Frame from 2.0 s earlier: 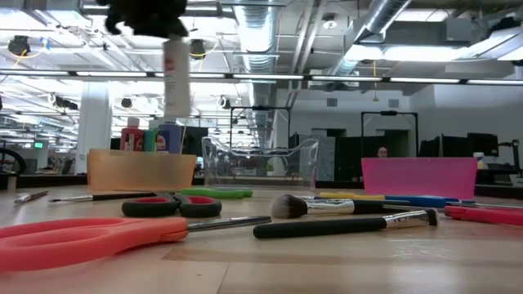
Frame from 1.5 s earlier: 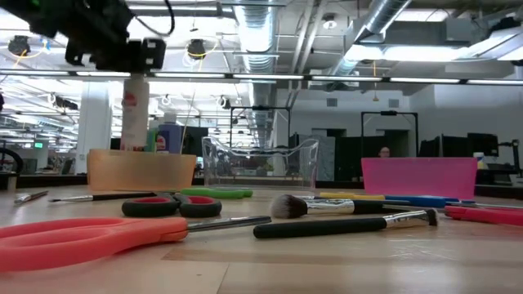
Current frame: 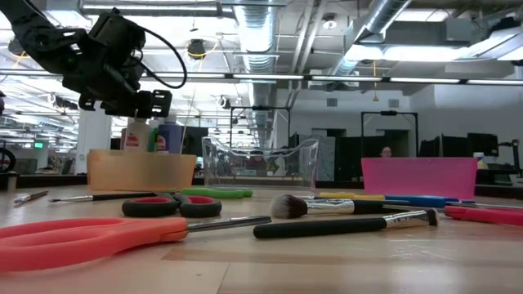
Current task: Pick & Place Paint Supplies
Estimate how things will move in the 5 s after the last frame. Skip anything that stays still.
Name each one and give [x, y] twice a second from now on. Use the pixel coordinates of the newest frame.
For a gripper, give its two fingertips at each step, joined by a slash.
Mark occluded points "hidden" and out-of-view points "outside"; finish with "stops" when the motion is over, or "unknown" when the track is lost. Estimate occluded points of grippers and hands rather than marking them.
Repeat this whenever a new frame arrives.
robot's left gripper: [141, 115]/[152, 115] [138, 116]/[148, 116] [132, 122]/[149, 121] [135, 113]/[162, 113] [141, 75]/[165, 64] [226, 6]/outside outside outside outside outside outside

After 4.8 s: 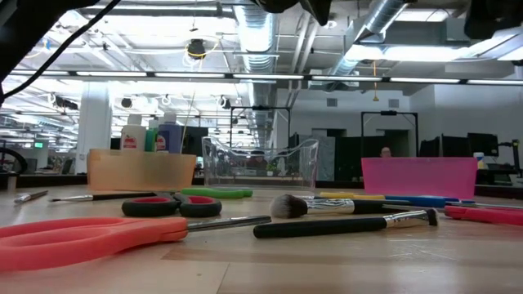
yellow paint bottle: hidden hidden hidden hidden hidden hidden hidden hidden hidden [139, 115] [136, 143]
robot's left gripper: outside outside outside outside outside outside outside outside [186, 39]/[192, 33] [144, 76]/[152, 73] [138, 103]/[146, 100]
robot's right gripper: outside outside outside outside outside outside [415, 50]/[415, 50] [408, 100]/[408, 100] [408, 104]/[408, 105] stops

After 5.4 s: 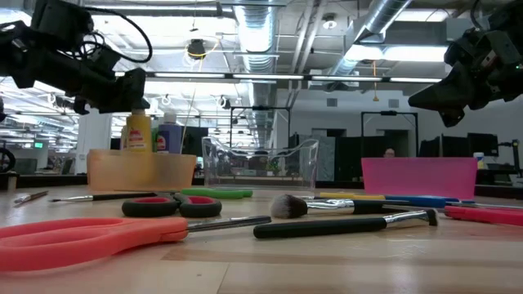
thin black-handled paintbrush: [103, 198] [103, 198] [103, 198] [103, 198] [103, 198] [103, 198] [103, 198] [103, 198] [102, 198] [112, 180] [160, 154]
robot's left gripper: [141, 106]/[149, 104] [146, 113]/[154, 111] [145, 113]/[158, 111] [150, 94]/[170, 90] [176, 30]/[191, 16] [188, 56]/[205, 31] [134, 147]/[168, 138] [113, 185]/[147, 176] [101, 205]/[120, 205] [120, 200]/[121, 199] [160, 114]/[161, 114]

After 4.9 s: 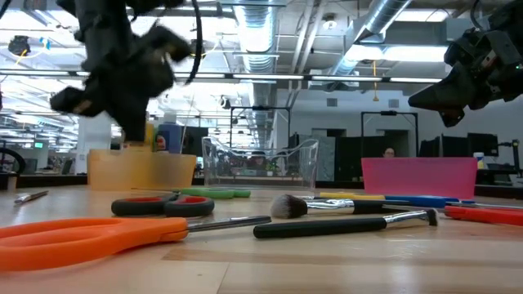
thin black-handled paintbrush: [134, 145] [266, 190] [321, 194] stops
small paintbrush with silver ferrule: [31, 197] [31, 197] [31, 197] [31, 197] [31, 197] [31, 197] [29, 197] [30, 195] [103, 136] [198, 58] [213, 45]
robot's left gripper: [146, 142]/[146, 142] [209, 2]/[209, 2] [139, 73]/[139, 73] [74, 149]/[82, 149] [18, 176]/[73, 176] [10, 205]/[53, 204] [31, 203]/[35, 202] [41, 198]/[42, 197] [88, 171]/[89, 171] [216, 32]/[216, 32] outside

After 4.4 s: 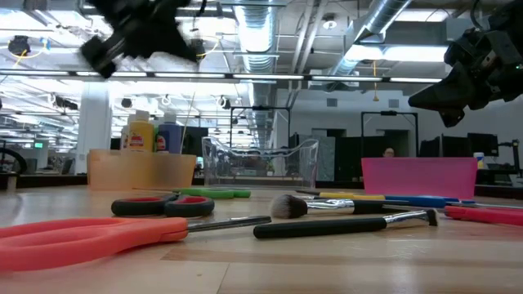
small paintbrush with silver ferrule: [195, 60] [210, 48] [226, 35] [241, 23] [257, 136] [261, 186] stops
robot's left gripper: [200, 65]/[200, 64] outside outside [246, 20]/[246, 20] [259, 104]/[259, 104] [249, 100]/[249, 100] [218, 79]/[218, 79] [211, 66]/[214, 59] outside outside outside
robot's right gripper: [408, 104]/[408, 105] [408, 104]/[408, 105] [408, 104]/[408, 105] [408, 105]/[408, 105] [408, 105]/[408, 105] [408, 104]/[408, 105] [408, 105]/[408, 105] [407, 106]/[406, 106] [400, 108]/[401, 108] [398, 58]/[398, 60] [384, 13]/[382, 22]

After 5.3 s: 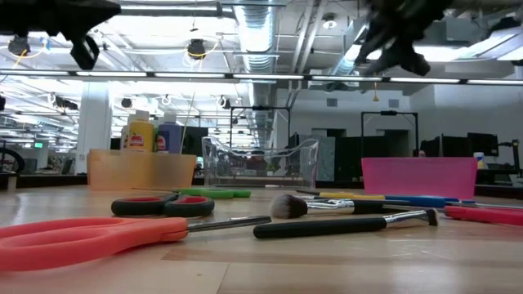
thin black-handled paintbrush: [321, 194] [321, 194] [312, 194] [301, 192] [296, 192] [290, 194] [283, 195] stops
robot's left gripper: [121, 9]/[121, 9] [125, 39]/[125, 39] [128, 57]/[128, 57] [131, 64]/[131, 63] [133, 76]/[133, 75] [133, 79]/[133, 78] [133, 78]/[133, 77] [127, 54]/[127, 54] stops
robot's right gripper: [352, 70]/[360, 80] [310, 164]/[327, 165] [301, 197]/[317, 196] [309, 207]/[317, 207] [309, 198]/[309, 198] [302, 167]/[302, 167] [253, 172]/[264, 175] [264, 201]/[277, 198] [273, 200]/[276, 199] [274, 197]/[275, 197] [279, 191]/[279, 191]

